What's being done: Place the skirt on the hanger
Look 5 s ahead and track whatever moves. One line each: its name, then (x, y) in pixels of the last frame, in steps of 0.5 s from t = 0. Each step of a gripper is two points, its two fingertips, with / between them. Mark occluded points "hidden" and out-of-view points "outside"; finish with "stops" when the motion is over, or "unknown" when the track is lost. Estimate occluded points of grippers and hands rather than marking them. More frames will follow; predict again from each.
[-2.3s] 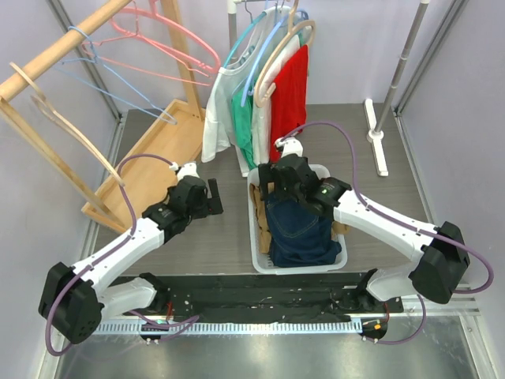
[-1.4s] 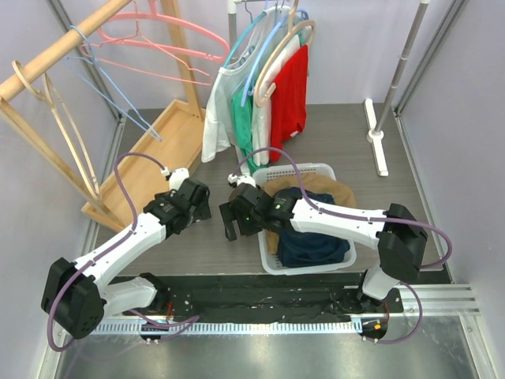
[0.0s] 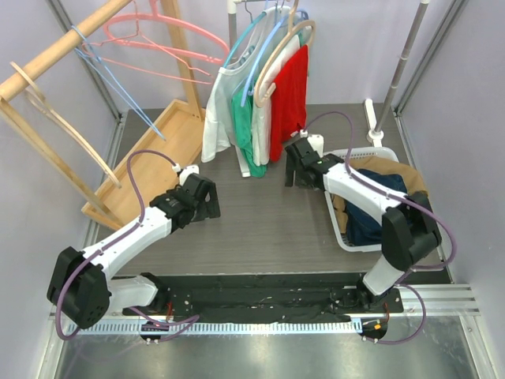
dark blue denim skirt: (373, 208) (374, 209) (375, 209) (370, 169) (348, 150) (298, 188) (279, 210) (280, 222) (281, 226) (280, 225) (267, 213)
robot's left gripper: (186, 214)/(213, 210) (187, 213)/(214, 209) (187, 213)/(215, 209) (187, 212)/(214, 208) (188, 206)/(215, 201) (182, 202)/(211, 197) (176, 207)/(204, 200) (199, 201)/(226, 197) (229, 208)/(251, 203) (254, 200)/(260, 198) (252, 187)/(252, 187)
robot's right gripper: (294, 182)/(318, 184) (332, 173)/(361, 182) (359, 196)/(369, 200) (378, 159)/(378, 159) (378, 110)/(378, 110) (300, 146)/(300, 146) (279, 181)/(279, 181) (266, 219)/(266, 219) (273, 237)/(273, 237) (271, 229)/(271, 229) (264, 202)/(279, 202)

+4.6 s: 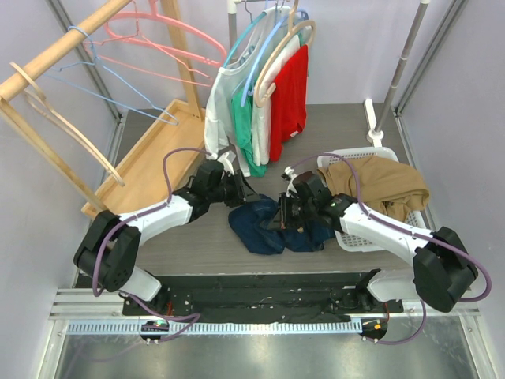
dark blue denim skirt: (280, 225) (265, 210) (242, 194) (225, 186) (228, 186) (233, 186) (239, 186) (246, 184) (253, 182) (262, 176) (260, 194)
robot's left gripper: (255, 200)/(260, 198) (248, 178)/(248, 178) (225, 141)/(226, 141) (215, 127)/(215, 127) (213, 133)/(214, 133) (208, 137)/(208, 137) (194, 133)/(195, 133) (176, 126)/(177, 125) (173, 121)/(174, 120) (205, 100)/(206, 100) (191, 153)/(192, 153)
robot's right gripper: (270, 227)/(270, 227) (264, 196)/(282, 196) (267, 203)/(286, 199) (232, 237)/(247, 224) (208, 251)/(224, 234) (208, 242)/(212, 240) (256, 212)/(256, 212) (296, 161)/(296, 161) (277, 174)/(277, 174) (303, 148)/(303, 148) (266, 188)/(266, 188)

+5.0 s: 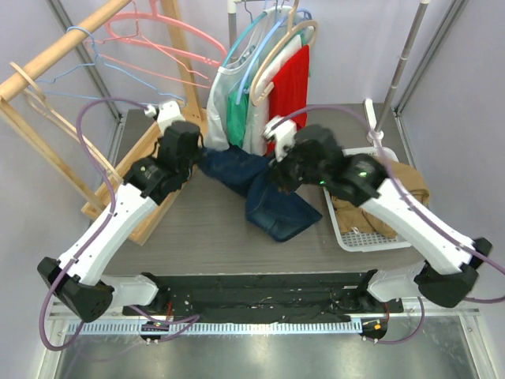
dark blue denim skirt: (262, 192) (239, 214) (235, 217) (238, 217) (238, 217) (240, 216) (247, 212) stops
white laundry basket: (372, 200) (372, 200) (372, 200) (382, 198) stops
tan garment: (375, 194) (375, 194) (375, 194) (384, 192) stops
robot's left gripper: (192, 147)/(192, 146) (163, 191)/(188, 180) (187, 195)/(210, 188) (191, 199)/(213, 192) (191, 201)/(213, 195) (186, 221)/(208, 214) (184, 225)/(207, 217) (188, 229)/(197, 226) (193, 226)/(193, 226) (189, 228)/(193, 227) (183, 235)/(198, 229)
robot's right gripper: (269, 178)/(269, 178) (246, 232)/(262, 217) (285, 227)/(286, 227) (326, 216)/(327, 216) (296, 209)/(302, 210) (291, 203)/(297, 203) (293, 165)/(300, 166) (289, 204)/(301, 205) (282, 212)/(295, 215) (293, 215)/(293, 215) (303, 208)/(303, 208)

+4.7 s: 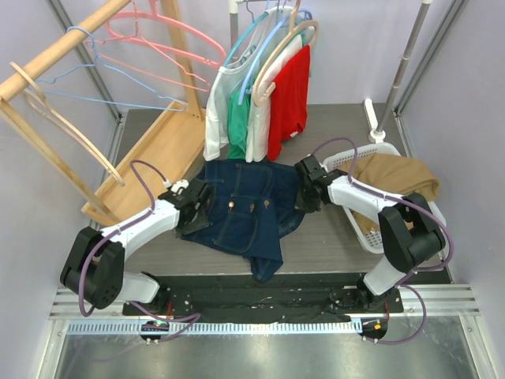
robot's left gripper: (183, 233)/(199, 227) (188, 234)/(194, 232) (184, 228)/(184, 228) (169, 217)/(169, 217) (168, 211)/(168, 211) (168, 211)/(168, 211) (167, 212)/(168, 212) (167, 219)/(167, 219) (178, 221)/(179, 220) (184, 223)/(193, 219) (187, 218)/(204, 212)
robot's right gripper: (299, 211)/(299, 211) (305, 203)/(305, 203) (318, 179)/(318, 179) (294, 175)/(307, 177) (281, 225)/(281, 225) (279, 232)/(279, 232) (303, 219)/(303, 219) (310, 213)/(310, 213) (288, 239)/(290, 239) (321, 241)/(321, 241) (270, 225)/(286, 223)

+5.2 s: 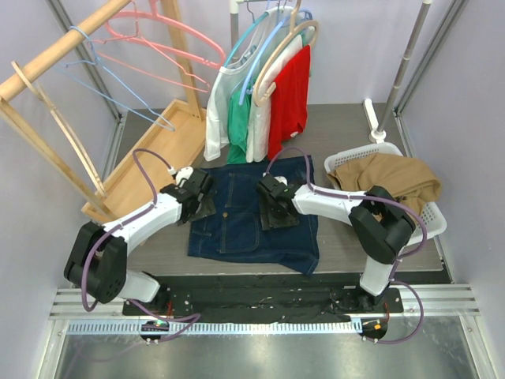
dark blue denim skirt: (254, 215) (267, 221) stops
light blue wire hanger: (113, 84) (113, 84) (113, 84) (113, 84) (111, 83) (106, 81) (96, 74) (115, 77) (104, 81) (127, 116) (176, 159)
robot's left gripper: (185, 219)/(206, 212) (184, 219)/(206, 212) (180, 201)/(203, 195) (180, 153)/(205, 148) (146, 112)/(177, 102) (122, 97)/(153, 82) (131, 94)/(146, 86) (138, 89)/(139, 89) (123, 92)/(123, 92) (148, 131)/(148, 130) (188, 171)/(189, 171)
robot's right gripper: (269, 230)/(286, 227) (284, 236)/(301, 235) (263, 198)/(281, 196) (262, 204)/(279, 200) (262, 204)/(279, 200) (259, 202)/(275, 197) (258, 202)/(275, 197) (259, 202)/(275, 197) (259, 202)/(275, 197) (258, 189)/(279, 184) (242, 157)/(264, 152)

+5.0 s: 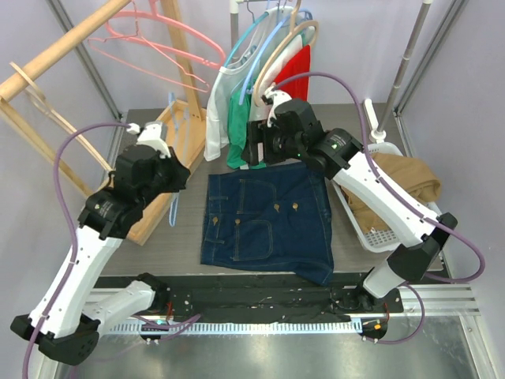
light blue wire hanger: (178, 160) (195, 174) (200, 177) (203, 175) (223, 194) (238, 223) (220, 235) (208, 243) (201, 249) (196, 255) (197, 257)
robot's left gripper: (188, 171)/(189, 171) (206, 185)/(207, 185) (211, 182)/(212, 183) (210, 181)/(221, 182) (198, 179)/(220, 181) (206, 201)/(225, 199) (202, 231)/(219, 226) (195, 249)/(209, 243) (195, 249)/(207, 244) (187, 258)/(204, 251) (200, 255)/(200, 255)
robot's right gripper: (242, 157)/(264, 152) (200, 151)/(221, 146) (195, 151)/(208, 149) (199, 149)/(200, 149) (225, 166)/(225, 166) (241, 207)/(242, 207) (221, 219)/(222, 219) (218, 229)/(218, 229) (205, 232)/(206, 232) (209, 240)/(210, 240) (211, 241)/(211, 241)

